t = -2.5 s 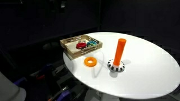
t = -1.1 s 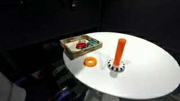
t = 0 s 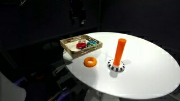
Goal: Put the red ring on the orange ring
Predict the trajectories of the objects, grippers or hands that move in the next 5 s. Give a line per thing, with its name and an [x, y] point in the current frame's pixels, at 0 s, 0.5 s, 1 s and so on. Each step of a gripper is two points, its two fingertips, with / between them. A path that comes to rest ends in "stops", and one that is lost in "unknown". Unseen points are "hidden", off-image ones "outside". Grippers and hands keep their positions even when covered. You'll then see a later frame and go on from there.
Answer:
gripper: [81, 28]/[74, 26] [81, 29]/[74, 28] [82, 31]/[75, 29] [83, 36]/[76, 34] [85, 42]/[79, 40] [85, 45]/[79, 43] [86, 47]/[80, 44] [86, 47]/[81, 45] [86, 47]/[81, 45] [86, 48]/[81, 46] [85, 48]/[83, 47]

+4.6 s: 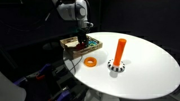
red ring: [81, 46] [81, 46] [83, 40] [86, 43] [91, 49] [90, 55] [88, 57] [90, 58] stops
gripper: [85, 49]/[82, 47] [85, 47]/[83, 47] [86, 42]/[85, 42] [89, 45]/[88, 44] [94, 52]/[92, 51] [92, 59]/[90, 57] [90, 62]/[89, 60] [92, 62]/[90, 61] [93, 63]/[90, 58] [93, 58]/[89, 53] [87, 50]/[82, 45]

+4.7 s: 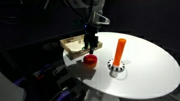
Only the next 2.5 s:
gripper: [91, 54]/[86, 50] [85, 45]/[79, 41] [83, 31]/[76, 28] [82, 18]/[75, 17] stops

